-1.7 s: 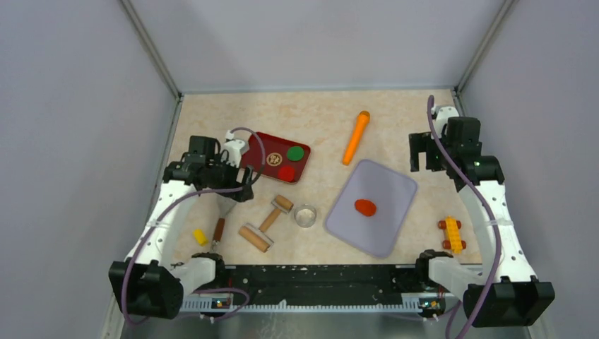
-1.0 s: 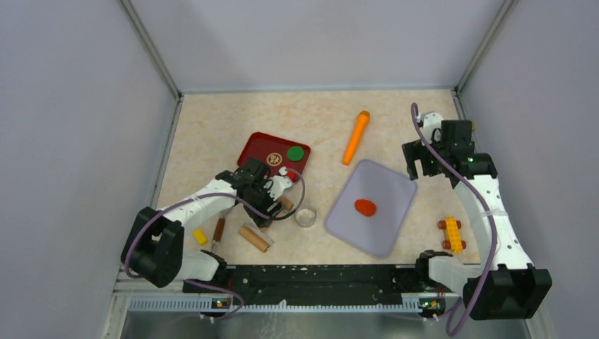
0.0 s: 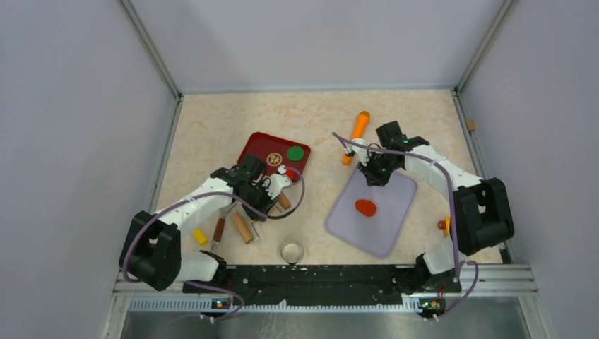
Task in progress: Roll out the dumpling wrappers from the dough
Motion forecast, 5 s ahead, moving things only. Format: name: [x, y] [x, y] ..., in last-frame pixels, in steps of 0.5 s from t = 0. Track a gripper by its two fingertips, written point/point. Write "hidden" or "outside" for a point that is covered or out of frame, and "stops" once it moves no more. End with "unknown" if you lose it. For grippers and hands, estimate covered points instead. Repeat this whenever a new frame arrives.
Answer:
wooden double-ended roller: [260, 216] [260, 199] [259, 182] [290, 178] [330, 182] [349, 186] [360, 192] [357, 193] [349, 193] [357, 184] [360, 191]
lavender mat: [371, 208] [361, 203] [351, 198] stops
orange-red dough lump: [366, 207] [356, 203] [346, 198] stops
robot's left gripper: [261, 215]/[264, 219] [242, 186]/[246, 188] [240, 173]/[244, 174] [297, 178]/[298, 183] [328, 177]/[329, 182] [349, 184]/[350, 189] [361, 187]/[363, 192] [359, 189]/[360, 193] [346, 189]/[348, 193] [356, 180]/[358, 184] [365, 188]/[366, 192]
robot's right gripper: [369, 184]/[369, 183] [340, 186]/[340, 186] [320, 175]/[320, 174] [332, 132]/[346, 124] [337, 169]/[348, 167] [359, 177]/[364, 177] [372, 181]/[378, 181] [372, 184]/[378, 183] [359, 179]/[365, 178] [367, 171]/[373, 170] [382, 183]/[389, 182]

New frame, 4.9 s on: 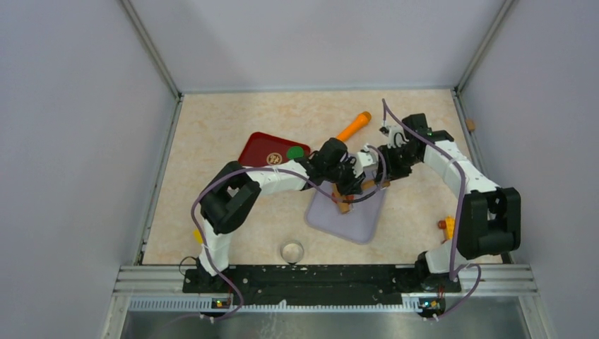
wooden double-ended roller: [359, 191] [365, 189] [371, 186] [376, 184] [377, 184] [377, 178] [381, 185] [384, 187] [390, 184] [385, 184] [378, 185]
lavender mat: [347, 197] [354, 196] [360, 195] [365, 195] stops
orange-red dough lump: [342, 198] [348, 197] [355, 196] [360, 196] stops
robot's left gripper: [361, 187]/[362, 192] [373, 188]/[374, 193] [373, 184]/[374, 189] [372, 181]/[374, 186] [374, 175]/[376, 186] [375, 177]/[375, 178] [376, 185]/[376, 188] [382, 189]/[383, 192] [390, 185]/[391, 188] [386, 174]/[386, 178] [374, 182]/[375, 186]
robot's right gripper: [377, 181]/[384, 180] [391, 185]/[398, 184] [381, 174]/[388, 173] [377, 180]/[383, 181] [379, 178]/[385, 179] [384, 172]/[390, 174] [387, 182]/[392, 184] [395, 185]/[402, 186] [399, 179]/[407, 181] [393, 167]/[400, 169] [385, 177]/[391, 178]

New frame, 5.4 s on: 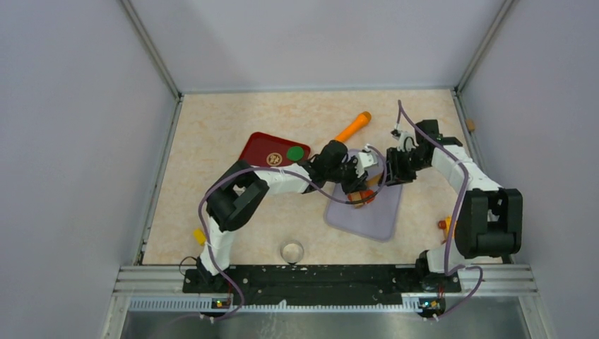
wooden double-ended roller: [372, 185] [363, 187] [375, 168] [380, 182] [377, 184] [373, 184] [373, 178] [373, 180] [373, 183] [380, 182] [392, 176]
robot's left gripper: [367, 186]/[368, 189] [358, 187]/[359, 190] [369, 166]/[370, 169] [376, 181]/[378, 184] [372, 183]/[373, 187] [366, 184]/[367, 187] [367, 177]/[368, 180] [363, 183]/[364, 187] [367, 184]/[368, 187] [376, 182]/[377, 185] [390, 179]/[391, 182]
robot's right gripper: [380, 184]/[386, 184] [371, 186]/[376, 186] [375, 160]/[381, 160] [383, 177]/[389, 177] [381, 180]/[387, 179] [374, 181]/[379, 180] [373, 174]/[379, 173] [373, 182]/[378, 182] [377, 183]/[383, 182] [385, 181]/[391, 180] [398, 180]/[405, 179]

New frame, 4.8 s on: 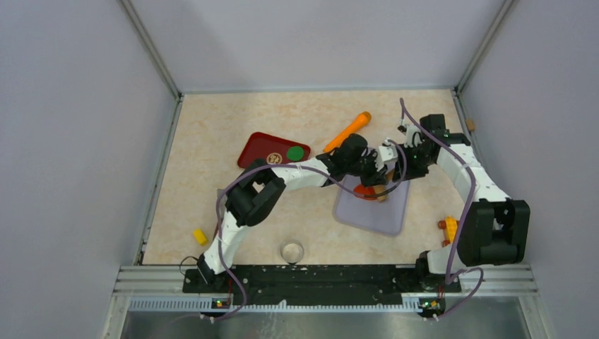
wooden double-ended roller: [389, 179] [399, 171] [386, 178] [382, 181] [385, 177] [380, 170] [379, 178] [381, 184] [370, 191] [348, 192] [337, 190]
lavender mat: [373, 191] [375, 191] [375, 191] [377, 191] [381, 192] [384, 194] [384, 194] [384, 194] [369, 194] [345, 192] [340, 190]
orange-red dough lump: [368, 192] [371, 191] [371, 191] [373, 192] [377, 193] [378, 194] [378, 194] [378, 194] [364, 194] [341, 192] [336, 191]
robot's left gripper: [386, 179]/[387, 183] [396, 170]/[397, 174] [372, 176]/[373, 179] [377, 181]/[378, 184] [385, 180]/[386, 183] [355, 160]/[360, 172] [322, 173]/[331, 179] [346, 178]/[353, 180] [351, 176]/[351, 176] [308, 176]/[319, 176] [297, 172]/[311, 172]
robot's right gripper: [395, 179]/[402, 179] [400, 172]/[407, 171] [385, 177]/[390, 178] [390, 184]/[396, 185] [396, 183]/[402, 184] [383, 154]/[387, 154] [380, 168]/[382, 160] [400, 179]/[400, 171] [396, 186]/[396, 178] [358, 186]/[357, 178] [346, 184]/[344, 177]

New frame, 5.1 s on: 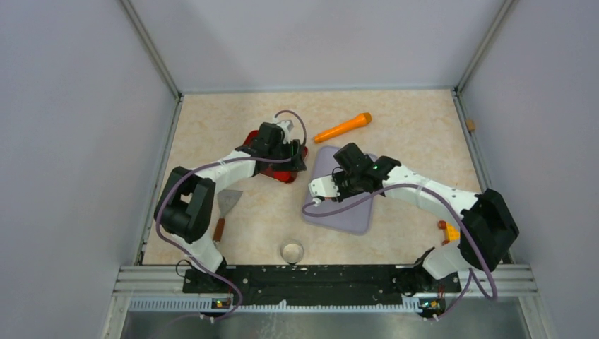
wooden double-ended roller: [335, 190] [332, 184] [329, 180] [330, 179] [334, 178] [336, 178] [341, 184] [337, 182] [334, 184] [336, 189] [343, 197]
robot's left gripper: [292, 168]/[306, 168] [290, 167]/[303, 168] [303, 180]/[309, 197] [330, 178]/[333, 192] [340, 178]/[341, 183] [341, 181]/[342, 187] [348, 188]/[349, 194] [345, 178]/[347, 183] [340, 183]/[343, 187] [342, 190]/[344, 195] [347, 204]/[349, 209]
robot's right gripper: [346, 188]/[344, 180] [345, 184]/[343, 177] [339, 168]/[339, 160] [342, 174]/[343, 166] [346, 180]/[346, 171] [338, 179]/[339, 171] [343, 185]/[343, 176] [339, 176]/[339, 167] [331, 182]/[331, 174] [331, 193]/[331, 184] [335, 202]/[335, 193]

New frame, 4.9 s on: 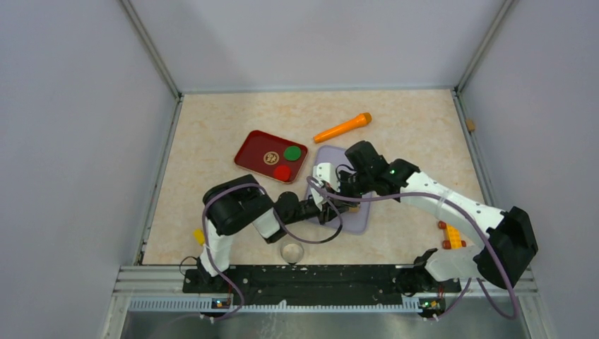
wooden double-ended roller: [343, 199] [336, 185] [332, 175] [336, 172] [338, 167] [339, 164] [340, 165] [342, 160] [342, 153] [339, 162] [337, 171]
robot's left gripper: [347, 203]/[349, 208] [339, 188]/[341, 193] [335, 183]/[337, 187] [339, 177]/[341, 181] [336, 168]/[339, 172] [336, 164]/[338, 168] [337, 169]/[340, 172] [337, 162]/[340, 166] [338, 156]/[341, 159] [333, 164]/[336, 167] [330, 174]/[333, 177]
robot's right gripper: [335, 202]/[335, 193] [330, 185]/[330, 176] [328, 178]/[329, 169] [330, 172]/[331, 163] [328, 159]/[331, 151] [329, 153]/[332, 145] [331, 158]/[335, 150] [332, 152]/[336, 144] [333, 144]/[338, 137] [328, 151]/[331, 143] [325, 163]/[328, 155]

